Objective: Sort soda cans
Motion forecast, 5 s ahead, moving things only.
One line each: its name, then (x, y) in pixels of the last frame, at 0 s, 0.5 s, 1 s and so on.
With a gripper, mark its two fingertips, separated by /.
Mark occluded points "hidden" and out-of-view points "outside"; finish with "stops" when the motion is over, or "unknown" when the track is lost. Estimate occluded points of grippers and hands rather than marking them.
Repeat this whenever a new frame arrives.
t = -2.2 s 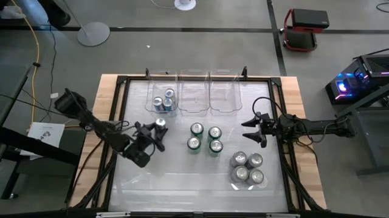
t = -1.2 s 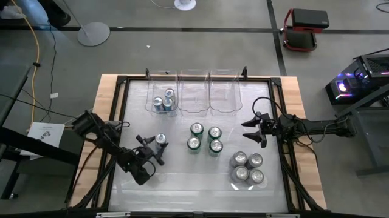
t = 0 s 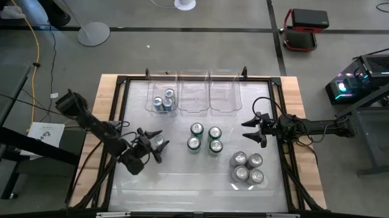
blue and silver can: (159, 144) (160, 143) hidden hidden hidden hidden hidden (163, 111) (156, 79) (159, 85) (159, 87)
robot's left gripper: (163, 132)/(169, 141) (162, 129)/(164, 141) (160, 138)/(156, 149) (164, 139)/(156, 147) (163, 136)/(155, 145) (160, 137)/(157, 146) (158, 129)/(162, 137) (151, 106)/(158, 111) (146, 75)/(154, 77) (154, 80)/(161, 83) (153, 86)/(161, 90)

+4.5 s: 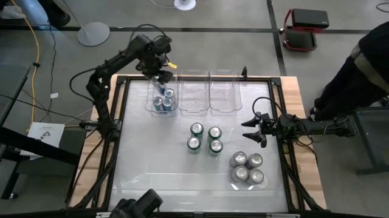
blue and silver can: (159, 85) (159, 87) (158, 90) (157, 92) stops
robot's left gripper: (154, 80)/(161, 83) (153, 86)/(161, 90) (152, 90)/(159, 94) (153, 90)/(161, 94) (153, 90)/(161, 94) (153, 90)/(161, 94) (153, 90)/(162, 95) (159, 75)/(167, 81) (187, 100)/(189, 113) (187, 118)/(191, 131) (188, 126)/(191, 139)
robot's right gripper: (242, 134)/(241, 125) (242, 134)/(241, 125) (242, 134)/(241, 125) (242, 134)/(241, 125) (242, 134)/(241, 125) (242, 134)/(241, 125) (242, 134)/(241, 125) (242, 134)/(241, 125) (242, 134)/(241, 125) (242, 134)/(241, 125) (247, 106)/(248, 102)

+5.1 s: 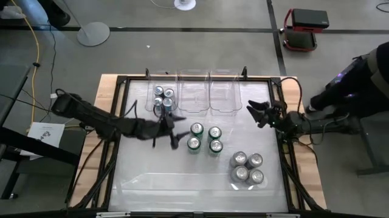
robot's left gripper: (187, 120)/(191, 132) (189, 109)/(192, 121) (190, 112)/(192, 125) (189, 115)/(192, 126) (188, 122)/(191, 134) stops
robot's right gripper: (246, 107)/(247, 101) (228, 101)/(235, 94) (215, 106)/(219, 97) (216, 135)/(215, 124) (218, 154)/(214, 142) (217, 155)/(213, 144) (217, 151)/(212, 140) stops

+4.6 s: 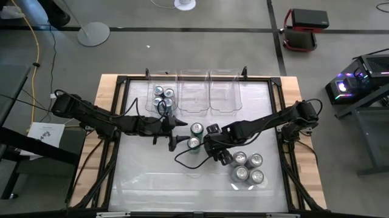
green can: hidden hidden hidden hidden hidden hidden hidden hidden (199, 97) (200, 102) (201, 105)
robot's left gripper: (188, 125)/(190, 137) (188, 124)/(190, 136) (188, 124)/(190, 136) (188, 124)/(190, 136) (188, 124)/(190, 136) (188, 124)/(190, 136) (187, 122)/(190, 134) (180, 114)/(185, 125) (170, 107)/(176, 117) (171, 95)/(177, 107) (170, 92)/(177, 104)
robot's right gripper: (216, 153)/(211, 142) (214, 153)/(210, 142) (215, 150)/(212, 138) (216, 153)/(213, 142) (216, 154)/(212, 142) (218, 153)/(215, 140) (217, 154)/(214, 142) (205, 130)/(203, 116) (199, 96)/(199, 86) (203, 108)/(200, 99) (202, 110)/(198, 100)

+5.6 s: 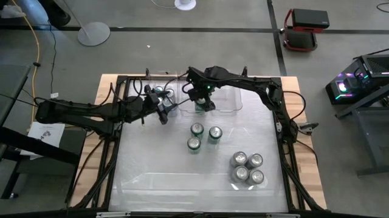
robot's left gripper: (170, 92)/(177, 103) (174, 98)/(178, 110) (179, 106)/(181, 118) (196, 95)/(197, 106) (203, 96)/(204, 106) (203, 98)/(204, 107) (204, 101)/(204, 108) (205, 104)/(204, 112) (202, 99)/(200, 110) (189, 110)/(188, 121) (190, 113)/(189, 117)
robot's right gripper: (201, 107)/(196, 95) (201, 112)/(197, 100) (211, 128)/(211, 114) (217, 131)/(221, 117) (217, 129)/(222, 115) stops

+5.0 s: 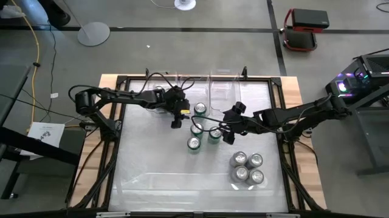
green can: (200, 111) (200, 105) stops
green can: (215, 135) (215, 135) (215, 135) (215, 135) (215, 135) (194, 104) (187, 99) (188, 102) stops
robot's left gripper: (190, 113)/(189, 117) (190, 108)/(190, 109) (190, 102)/(190, 109) (188, 96)/(189, 106) (174, 90)/(175, 101) (157, 86)/(161, 96) (153, 91)/(157, 100) stops
robot's right gripper: (217, 127)/(223, 114) (217, 127)/(223, 113) (213, 141)/(212, 127) (213, 140)/(213, 125) (213, 139)/(214, 129) (193, 101)/(196, 89) (185, 100)/(186, 90) (187, 107)/(187, 97) (186, 109)/(187, 99) (184, 106)/(185, 95) (187, 110)/(188, 100)

